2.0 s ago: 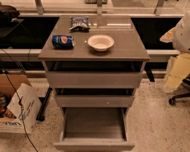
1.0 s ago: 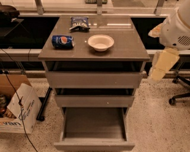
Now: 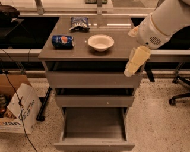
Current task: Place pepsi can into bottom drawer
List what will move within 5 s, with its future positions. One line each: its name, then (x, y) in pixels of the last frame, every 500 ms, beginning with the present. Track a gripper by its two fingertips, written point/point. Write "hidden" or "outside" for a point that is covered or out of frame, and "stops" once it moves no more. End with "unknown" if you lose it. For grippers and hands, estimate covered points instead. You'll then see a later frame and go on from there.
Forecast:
robot gripper with yellow fingers: (127, 74)/(129, 34) (116, 69)/(118, 32) (115, 69)/(118, 32) (105, 65)/(109, 31) (94, 62)/(98, 30) (87, 60)/(90, 30) (81, 58)/(84, 29) (77, 57)/(83, 29) (71, 54)/(79, 29) (68, 51)/(75, 29) (65, 50)/(72, 30)

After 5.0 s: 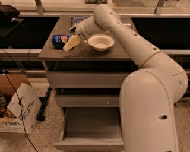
blue pepsi can: (63, 42) (63, 41) (62, 40) (63, 39) (65, 38) (68, 40) (74, 48) (85, 65) (88, 76) (90, 82) (92, 88)
robot gripper with yellow fingers: (65, 50)/(72, 30) (62, 49)/(69, 31) (61, 47)/(65, 37) (63, 45)/(67, 35) (65, 45)/(69, 34) (69, 48)/(73, 35) (76, 57)/(80, 41) (87, 74)/(90, 58) (90, 85)/(94, 69) (92, 90)/(95, 75) (93, 97)/(96, 83)

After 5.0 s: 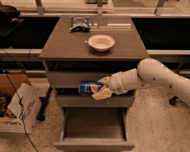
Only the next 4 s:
blue pepsi can: (92, 88) (98, 100) (99, 103) (98, 106) (97, 110) (96, 114) (95, 118) (94, 124) (95, 129)
robot gripper with yellow fingers: (93, 97)/(96, 83) (98, 107)/(102, 95) (99, 111)/(103, 99) (98, 113)/(102, 102) (97, 117)/(101, 106) (96, 120)/(100, 111) (95, 124)/(99, 116) (94, 129)/(98, 122) (94, 134)/(99, 128)

